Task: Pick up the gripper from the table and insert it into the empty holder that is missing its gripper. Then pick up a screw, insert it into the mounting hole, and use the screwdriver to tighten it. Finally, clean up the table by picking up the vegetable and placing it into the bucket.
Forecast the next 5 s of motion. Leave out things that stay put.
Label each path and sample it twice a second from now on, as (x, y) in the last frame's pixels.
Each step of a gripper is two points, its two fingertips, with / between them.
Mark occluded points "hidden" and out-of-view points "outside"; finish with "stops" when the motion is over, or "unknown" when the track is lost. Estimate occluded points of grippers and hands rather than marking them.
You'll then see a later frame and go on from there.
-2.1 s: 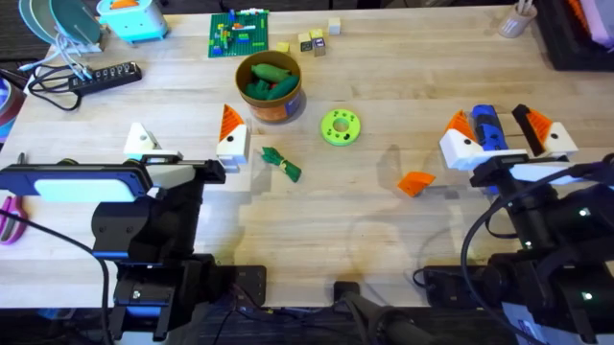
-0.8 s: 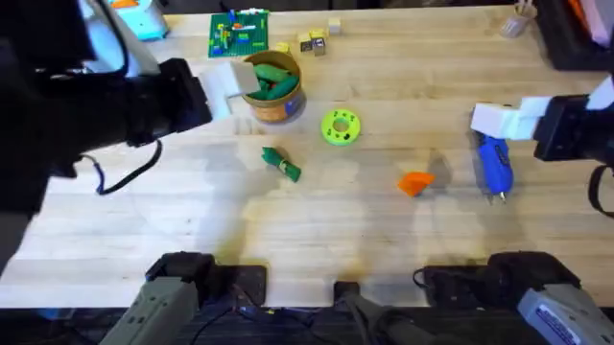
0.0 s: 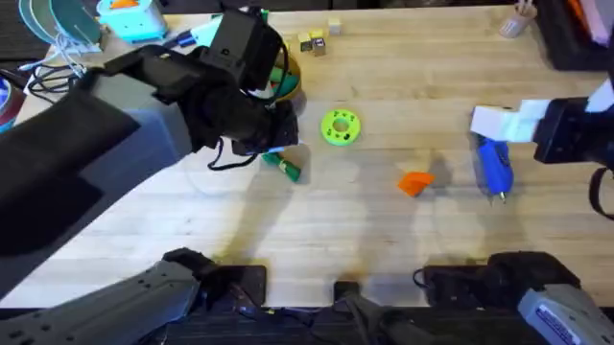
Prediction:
orange gripper finger piece: (415, 183) (415, 183) (415, 183) (415, 183) (415, 183) (415, 183) (415, 183) (415, 183) (415, 183) (415, 183) (384, 152)
left gripper: (280, 132)/(286, 149) (311, 60)/(371, 90) (294, 54)/(375, 82) (277, 70)/(367, 101) (268, 111)/(349, 154) (264, 132)/(341, 176) stops
right gripper: (471, 128)/(478, 110) (471, 128)/(478, 110) (471, 128)/(478, 110) (471, 128)/(478, 110) (471, 128)/(478, 110) (471, 128)/(478, 110) (470, 131)/(477, 113) (457, 150)/(462, 131) (412, 187)/(414, 166) (410, 195)/(406, 178) (383, 159)/(379, 146)

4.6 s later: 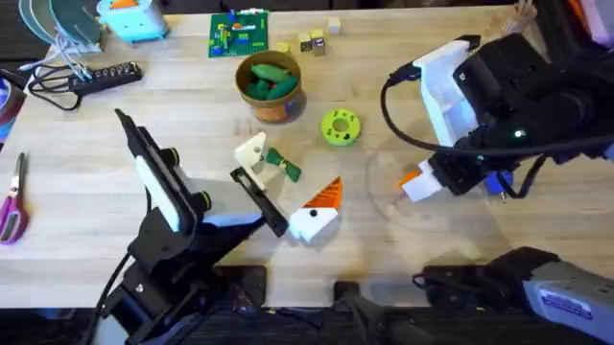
orange gripper finger piece: (415, 183) (376, 144) (335, 111) (301, 130) (288, 139) (284, 139) (281, 137) (279, 140) (279, 143) (279, 147) (273, 149)
right gripper: (412, 195)/(407, 179) (375, 150)/(372, 138) (338, 111)/(336, 101) (317, 135)/(313, 123) (308, 144)/(303, 131) (303, 143)/(299, 131) (300, 141)/(296, 128) (297, 146)/(292, 133) (297, 149)/(292, 135) (296, 150)/(290, 136) (287, 151)/(281, 138)

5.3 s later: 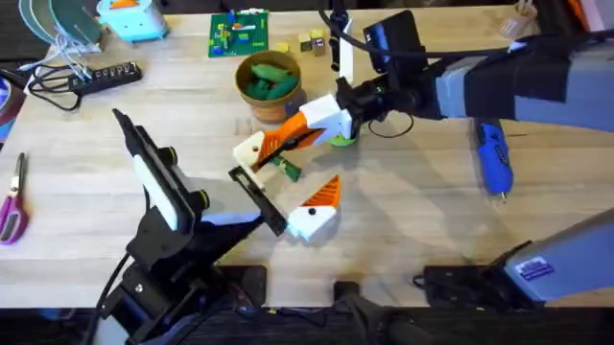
lime green ring screw holder: (341, 127) (341, 127) (341, 127) (341, 127) (341, 127) (341, 127) (347, 126) (353, 124) (360, 122) stops
left gripper: (263, 131)/(339, 174) (267, 133)/(342, 179) (306, 140)/(344, 182) stops
right gripper: (285, 149)/(278, 137) (285, 152)/(278, 140) (298, 147)/(286, 120) (312, 145)/(302, 125) (325, 143)/(318, 130) (339, 142)/(334, 135) (346, 131)/(342, 125) (353, 119)/(349, 114) (361, 108)/(357, 103) (310, 125)/(307, 120) (272, 137)/(268, 133)

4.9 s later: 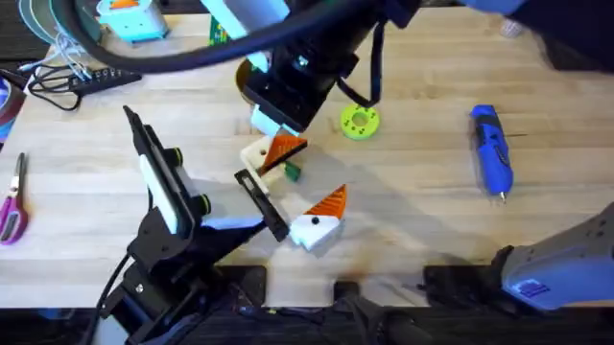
right gripper: (272, 136)/(269, 131) (270, 142)/(266, 138) (267, 149)/(264, 144) (265, 155)/(261, 150) (265, 154)/(261, 150) (265, 155)/(261, 150) (262, 157)/(261, 149) (251, 169)/(266, 144) (248, 177)/(274, 139) (316, 122)/(346, 87) (393, 125)/(434, 93)

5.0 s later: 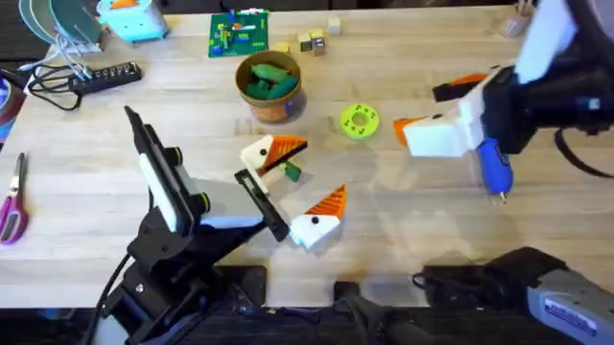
orange gripper finger piece: (282, 151) (282, 151) (295, 165) (300, 171) (300, 171) (298, 168) stops
small black screw: (263, 151) (263, 151) (275, 168) stops
blue electric screwdriver: (492, 151) (492, 151) (492, 151) (492, 151) (492, 151) (492, 151) (492, 151) (493, 151) (493, 151) (497, 144) (508, 107)
left gripper: (307, 143)/(345, 184) (307, 143)/(345, 184) (319, 155)/(331, 168) (323, 160)/(325, 162) (323, 160)/(325, 162) (320, 157)/(323, 160) stops
right gripper: (393, 125)/(434, 93) (377, 168)/(388, 124) (369, 170)/(367, 124) (382, 138)/(392, 97) (445, 108)/(473, 93) (466, 132)/(501, 121) (456, 147)/(510, 143) (462, 141)/(503, 137) (467, 135)/(496, 130) (478, 121)/(505, 119) (503, 69)/(530, 76)

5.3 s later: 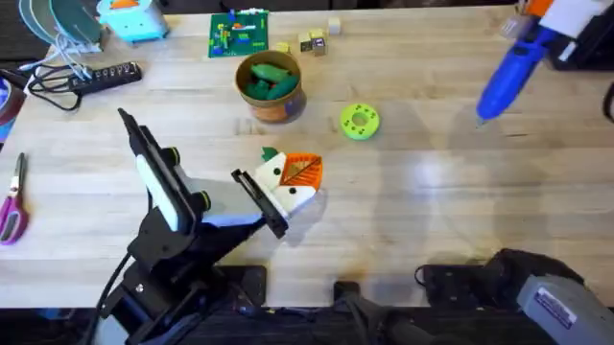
blue electric screwdriver: (520, 59) (384, 57) (298, 67) (281, 74) (276, 80) (272, 85) (272, 79) (315, 61) (373, 43) hidden hidden
right gripper: (529, 7)/(555, 23) (376, 21)/(403, 7) (273, 49)/(303, 5) (255, 60)/(286, 13) (250, 60)/(279, 19) (247, 63)/(272, 24) (247, 57)/(273, 17) (292, 45)/(315, 11) (358, 45)/(375, 20) (377, 90)/(387, 66) (375, 101)/(383, 77)

